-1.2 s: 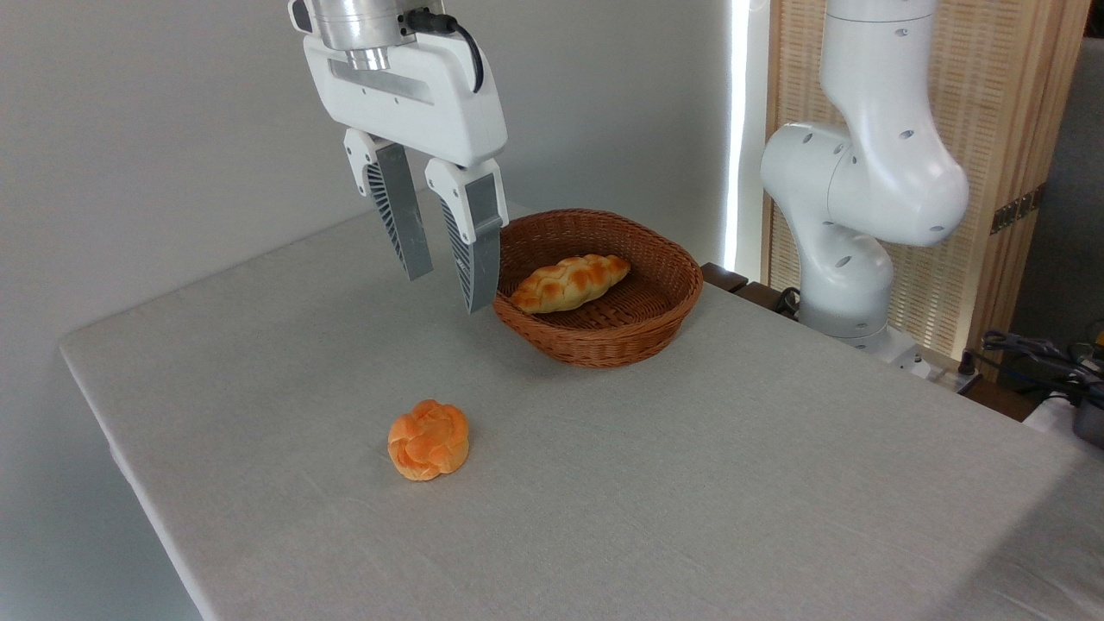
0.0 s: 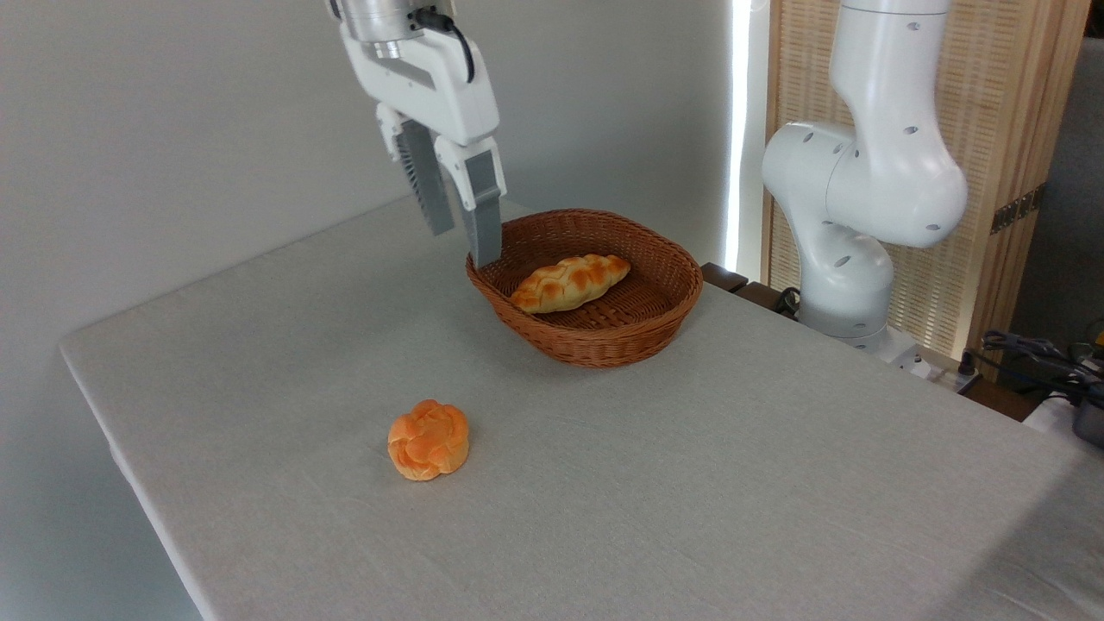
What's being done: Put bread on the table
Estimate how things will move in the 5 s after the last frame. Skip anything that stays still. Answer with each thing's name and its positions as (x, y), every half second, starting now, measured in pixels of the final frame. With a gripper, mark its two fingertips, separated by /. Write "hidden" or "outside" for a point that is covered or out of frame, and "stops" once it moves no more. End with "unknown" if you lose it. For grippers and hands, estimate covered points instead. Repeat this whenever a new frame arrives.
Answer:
long braided bread loaf: (569, 283) (569, 283) (569, 283) (570, 284) (571, 285) (572, 284) (556, 283) (481, 286) (406, 289) (370, 322) (360, 360)
robot gripper: (443, 229)/(488, 262) (519, 219)/(547, 245) (536, 247)/(566, 276) (541, 255)/(568, 283) (545, 263)/(569, 289) (547, 267)/(567, 291) (536, 271)/(549, 288) (464, 270)/(480, 287) (393, 269)/(411, 287) (356, 293)/(379, 313) (345, 308)/(375, 333)

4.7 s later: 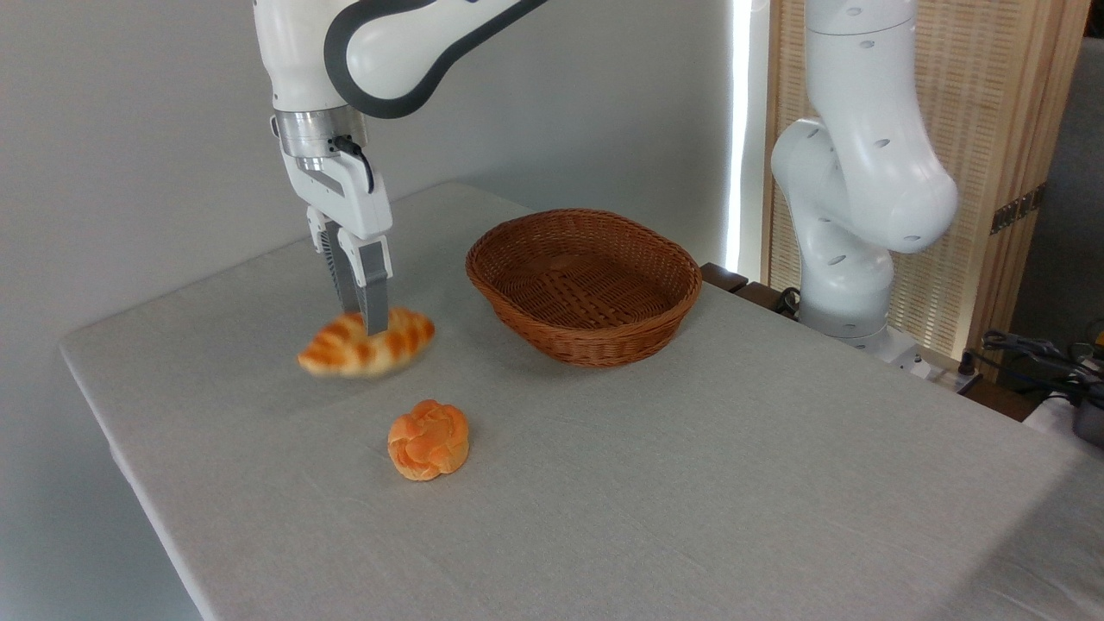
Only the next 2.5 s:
long braided bread loaf: (366, 343) (357, 371) stops
robot gripper: (350, 309)/(376, 331) (342, 307)/(374, 335) (350, 286)/(400, 312) (393, 233)/(459, 260) (402, 257)/(462, 290) (407, 271)/(464, 307)

